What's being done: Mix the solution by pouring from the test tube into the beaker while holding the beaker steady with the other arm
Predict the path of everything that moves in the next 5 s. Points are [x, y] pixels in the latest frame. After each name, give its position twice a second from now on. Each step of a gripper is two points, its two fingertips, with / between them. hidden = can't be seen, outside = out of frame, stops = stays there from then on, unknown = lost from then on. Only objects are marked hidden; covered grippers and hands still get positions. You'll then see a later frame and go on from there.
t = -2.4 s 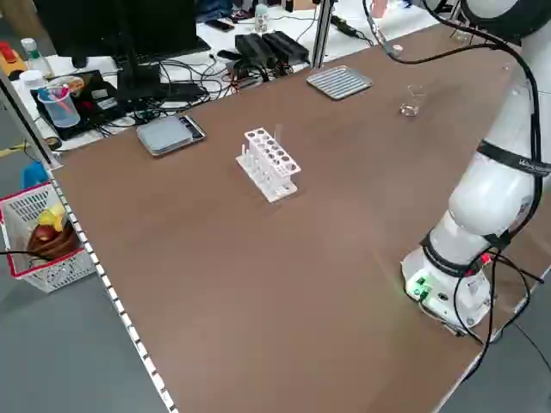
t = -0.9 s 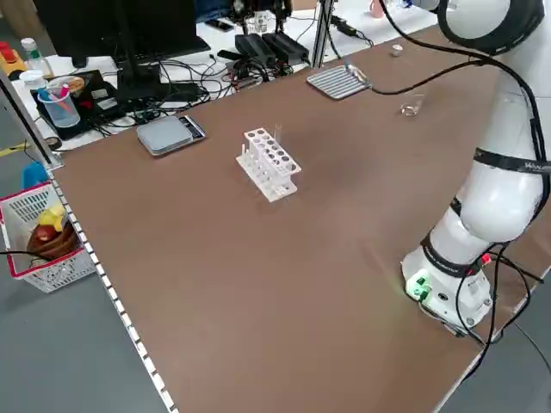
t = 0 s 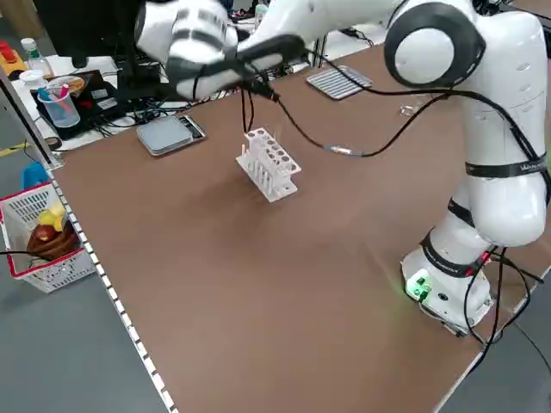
glass test tube: [276, 143] hidden hidden hidden hidden hidden hidden hidden hidden [277, 131] [282, 124]
left gripper: [244, 57]/[277, 67] [254, 86]/[283, 98] [263, 115]/[288, 130] [266, 124]/[289, 140] [267, 129]/[288, 143] [271, 132]/[283, 141] [273, 132]/[282, 139] [274, 132]/[281, 138] [277, 125]/[283, 129] [280, 112]/[286, 116] [287, 101]/[293, 105]
right gripper: outside outside [424, 69]/[444, 79] [419, 77]/[439, 88] [413, 86]/[432, 98] [409, 92]/[428, 104] [407, 94]/[426, 106] [405, 96]/[424, 108] [405, 97]/[422, 110] stops

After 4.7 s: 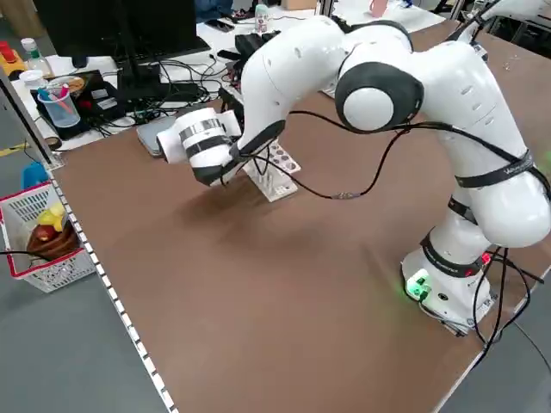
glass test tube: [277, 131] [286, 119] [294, 107] [306, 97] [331, 93] [355, 88] [377, 86] [391, 86] [397, 87] [400, 87] [402, 88]
left gripper: [282, 107]/[288, 111] [290, 97]/[296, 101] [299, 88]/[305, 92] [312, 80]/[318, 84] [336, 77]/[343, 80] [361, 74]/[368, 77] [384, 73]/[390, 76] [398, 75]/[404, 78] [403, 77]/[408, 81] [406, 80]/[411, 84] [407, 82]/[412, 85]

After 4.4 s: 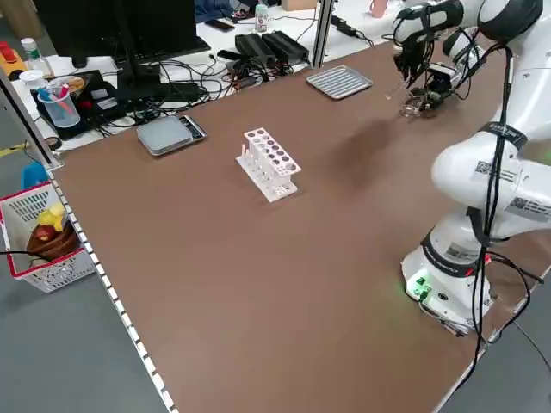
glass test tube: [399, 87] [401, 88] [403, 88] [404, 89] [403, 90] [402, 90] [402, 89] [401, 89] [397, 82] [393, 74] [363, 74]
left gripper: [405, 80]/[411, 83] [406, 82]/[412, 85] [407, 83]/[413, 87] [408, 85]/[413, 88] [407, 87]/[412, 90] [406, 88]/[411, 91] [405, 88]/[411, 91] [405, 88]/[410, 91] [400, 81]/[405, 85] [394, 73]/[398, 78] [367, 69]/[372, 73]

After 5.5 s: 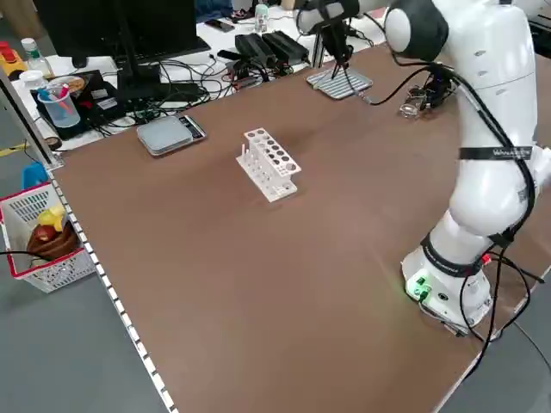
left gripper: [334, 65]/[341, 68] [314, 68]/[320, 71] [293, 70]/[299, 73] [283, 83]/[289, 87] [275, 99]/[281, 103] [274, 107]/[280, 111] [275, 112]/[281, 116] [276, 118]/[282, 122] [276, 120]/[282, 124] [275, 121]/[282, 126] [275, 125]/[282, 129]
right gripper: [405, 102]/[418, 111] [403, 100]/[420, 111] [402, 98]/[422, 112] [404, 93]/[424, 107] [407, 87]/[427, 100] [411, 73]/[428, 84] [415, 57]/[429, 65] [419, 40]/[430, 47] outside outside outside

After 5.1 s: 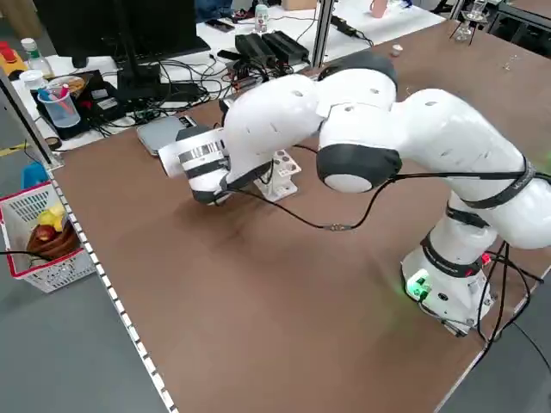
left gripper: [275, 126]/[282, 130] [275, 129]/[281, 134] [272, 131]/[283, 138] [268, 128]/[287, 140] [267, 124]/[289, 138] [260, 95]/[286, 108] [256, 61]/[286, 72] [262, 46]/[296, 52] [268, 32]/[306, 32] outside outside

